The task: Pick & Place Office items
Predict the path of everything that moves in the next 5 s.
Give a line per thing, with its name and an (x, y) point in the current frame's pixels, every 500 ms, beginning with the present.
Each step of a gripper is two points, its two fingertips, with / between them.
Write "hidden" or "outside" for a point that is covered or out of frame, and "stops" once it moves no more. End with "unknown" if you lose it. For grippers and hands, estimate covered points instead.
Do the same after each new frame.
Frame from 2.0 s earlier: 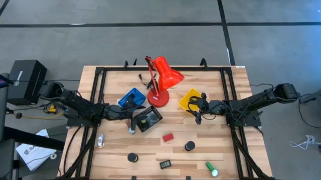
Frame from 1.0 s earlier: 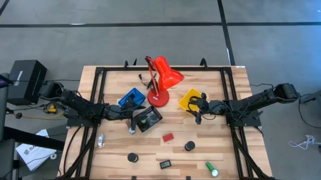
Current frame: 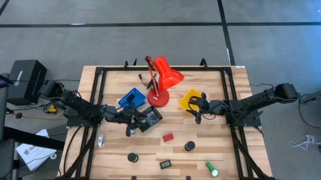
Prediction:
small red box: (168, 137) (168, 137) (168, 137) (168, 137) hidden hidden hidden hidden hidden hidden (149, 116)
robot's left gripper: (147, 117)/(147, 124) (148, 114)/(148, 120) (148, 113)/(148, 119) (148, 113)/(148, 119) (148, 113)/(148, 119) (148, 114)/(148, 120) (148, 115)/(148, 120) (148, 115)/(148, 120) (148, 115)/(148, 120) (148, 113)/(148, 120) (148, 108)/(149, 117)
robot's right gripper: (186, 110)/(188, 103) (181, 115)/(181, 106) (171, 130)/(169, 122) (173, 138)/(170, 131) (172, 141)/(169, 133) (171, 142)/(168, 135) (171, 140)/(168, 132) (172, 140)/(169, 133) (169, 136)/(168, 131) (158, 123)/(158, 118) (154, 113)/(155, 108)

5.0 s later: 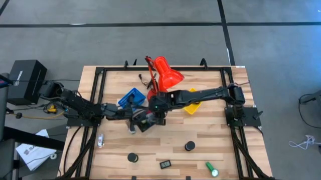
small red box: (149, 116) (148, 113) (147, 112) (146, 111) (146, 110) (145, 106) (137, 99) (135, 99) (136, 101) stops
robot's left gripper: (148, 108)/(149, 117) (148, 107)/(149, 116) (148, 107)/(149, 116) (148, 109)/(148, 114) (148, 109)/(148, 114) (145, 103)/(146, 108) (135, 92)/(138, 96) (133, 96)/(137, 99) (133, 94)/(137, 97) (131, 95)/(132, 96) (132, 99)/(132, 99)
robot's right gripper: (154, 113)/(155, 108) (154, 116)/(153, 111) (152, 115)/(152, 110) (151, 115)/(151, 109) (151, 115)/(151, 107) (160, 116)/(161, 108) (163, 118)/(165, 110) stops

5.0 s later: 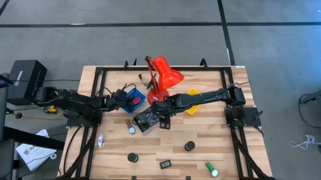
robot's left gripper: (132, 99)/(132, 99) (133, 101)/(133, 101) (138, 104)/(138, 104) (140, 109)/(140, 109) (140, 110)/(140, 110) (140, 110)/(140, 110) (140, 113)/(140, 114) (138, 108)/(138, 114) (128, 119)/(127, 125) (130, 122)/(127, 128) (129, 125)/(128, 126)
robot's right gripper: (161, 119)/(163, 111) (161, 117)/(162, 110) (169, 122)/(170, 113) (176, 120)/(176, 111) (184, 116)/(185, 108) (174, 110)/(176, 101) (172, 108)/(174, 100) (173, 112)/(174, 103) stops

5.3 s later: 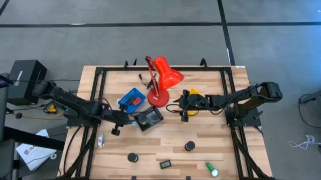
brown-handled tool with round silver head: (131, 122) (132, 120) (136, 116) (140, 112) (142, 111) (142, 110) (142, 109) stops
robot's left gripper: (131, 122)/(130, 123) (133, 120)/(133, 120) (137, 109)/(137, 110) (142, 110)/(142, 111) (144, 111)/(144, 111) (144, 110)/(144, 111) (144, 106)/(144, 107) stops
robot's right gripper: (172, 110)/(173, 102) (170, 110)/(171, 102) (157, 105)/(159, 97) (150, 108)/(150, 99) (150, 110)/(150, 101) (149, 114)/(148, 106) (148, 112)/(148, 104) stops

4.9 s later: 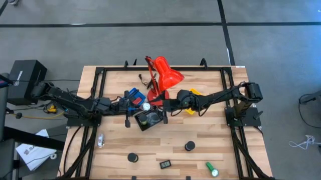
brown-handled tool with round silver head: (142, 107) (142, 107) (144, 107) (156, 105) (168, 104) (181, 102) hidden hidden hidden hidden hidden
robot's right gripper: (147, 110)/(147, 103) (147, 109)/(147, 104) (147, 109)/(147, 104) (148, 108)/(148, 104) (160, 104)/(160, 100) (179, 103)/(180, 99) (196, 103)/(198, 100) (191, 103)/(193, 100) (191, 104)/(193, 102) (189, 103)/(191, 101) (195, 110)/(198, 104)

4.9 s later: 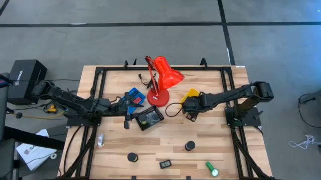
robot's left gripper: (144, 107)/(145, 113) (144, 107)/(145, 113) (144, 107)/(145, 113) (144, 107)/(145, 113) (144, 107)/(145, 113) (144, 102)/(145, 108) (144, 93)/(145, 99) (144, 92)/(145, 98) (144, 92)/(145, 98) (144, 94)/(145, 100) (145, 104)/(145, 110)
robot's right gripper: (192, 109)/(195, 104) (193, 106)/(196, 100) (192, 105)/(193, 103) (194, 105)/(194, 105) (195, 105)/(195, 105) (206, 106)/(206, 106) (195, 110)/(197, 107) (179, 109)/(179, 104) (175, 108)/(176, 103) (173, 107)/(174, 101) (173, 106)/(174, 101)

